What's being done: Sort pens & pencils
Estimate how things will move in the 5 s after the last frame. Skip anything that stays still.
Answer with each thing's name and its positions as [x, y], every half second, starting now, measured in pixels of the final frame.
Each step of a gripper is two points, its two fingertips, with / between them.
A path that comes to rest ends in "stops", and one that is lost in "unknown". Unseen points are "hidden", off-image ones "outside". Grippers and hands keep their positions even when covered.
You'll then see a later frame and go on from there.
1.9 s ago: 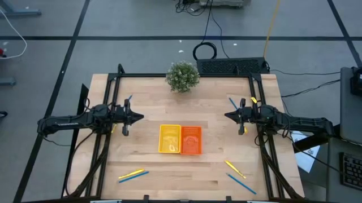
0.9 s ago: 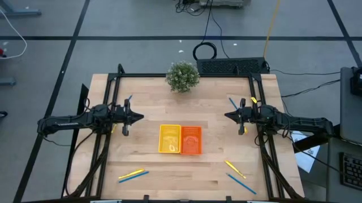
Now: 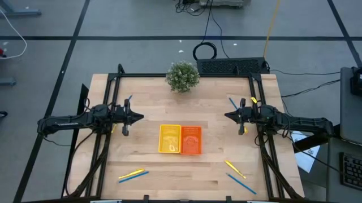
robot's left gripper: [144, 116]/[144, 118] [144, 116]/[144, 118] [144, 116]/[144, 118] [144, 116]/[144, 118] [144, 116]/[144, 118] [144, 116]/[144, 117] [142, 112]/[142, 113] [146, 104]/[147, 105] [150, 104]/[150, 105] [137, 98]/[141, 102] [129, 98]/[135, 100]
robot's right gripper: [225, 116]/[225, 116] [225, 116]/[225, 116] [225, 116]/[225, 116] [225, 116]/[225, 116] [225, 116]/[225, 116] [225, 116]/[225, 116] [225, 116]/[225, 116] [225, 116]/[225, 116] [228, 112]/[228, 112] [215, 113]/[215, 110] [214, 115]/[214, 110]

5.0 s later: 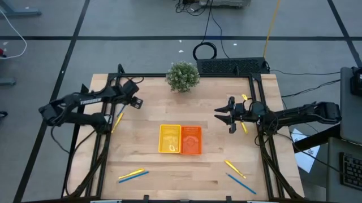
blue pencil: [124, 105] [124, 105] [124, 105] [126, 108] [127, 109] [130, 111] [132, 112] [132, 113] [132, 113] [132, 113] [134, 111]
yellow pen: [117, 123] [117, 123] [117, 123] [117, 123] [117, 123] [124, 130] stops
robot's left gripper: [129, 98]/[135, 100] [129, 97]/[133, 99] [129, 99]/[133, 101] [134, 105]/[138, 107] [137, 105]/[139, 106] [139, 105]/[139, 105] [142, 105]/[142, 105] [146, 104]/[146, 104] [145, 101]/[148, 104] [144, 104]/[146, 107] [144, 107]/[144, 107]

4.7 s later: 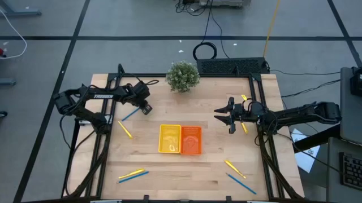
blue pencil: [132, 113] [136, 109] [140, 105] [144, 101] [149, 105] [152, 112] [156, 116] [164, 127] hidden hidden hidden
robot's left gripper: [144, 106]/[145, 107] [144, 106]/[144, 106] [148, 100]/[148, 100] [155, 90]/[155, 90] [155, 104]/[155, 104] [152, 106]/[152, 106] [156, 111]/[156, 111] [178, 139]/[178, 139] [179, 151]/[179, 151] [178, 149]/[178, 149] [180, 145]/[179, 147]

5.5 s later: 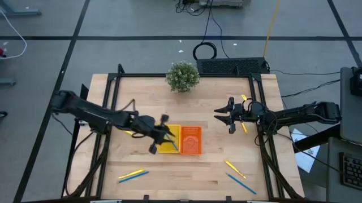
blue pencil: hidden hidden hidden hidden [236, 108] [236, 108] [236, 108] [236, 108] [237, 107] [237, 108] [227, 105]
robot's left gripper: [176, 134]/[174, 139] [157, 111]/[157, 116] [151, 109]/[152, 114] stops
robot's right gripper: [214, 115]/[214, 111] [214, 115]/[214, 111] [214, 115]/[214, 111] [213, 113]/[215, 109] [228, 113]/[231, 111] [237, 110]/[240, 108] [243, 114]/[245, 114] [244, 119]/[247, 118] [243, 122]/[244, 121] stops

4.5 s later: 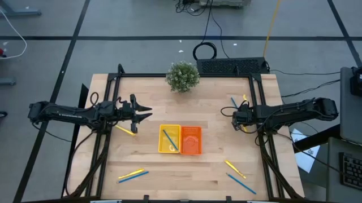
blue pencil: [237, 108] [227, 105] [217, 103] [207, 100] [215, 110] [212, 109] [186, 125] [185, 132] [182, 140] [178, 146] [176, 143]
robot's right gripper: [244, 122]/[244, 122] [243, 119]/[244, 119] [235, 111]/[235, 111] [211, 110]/[211, 110] [214, 116]/[214, 116] [211, 116]/[211, 116] [198, 132]/[198, 132] [195, 141]/[195, 141] [193, 153]/[193, 153] [189, 152]/[189, 151] [189, 148]/[190, 147]

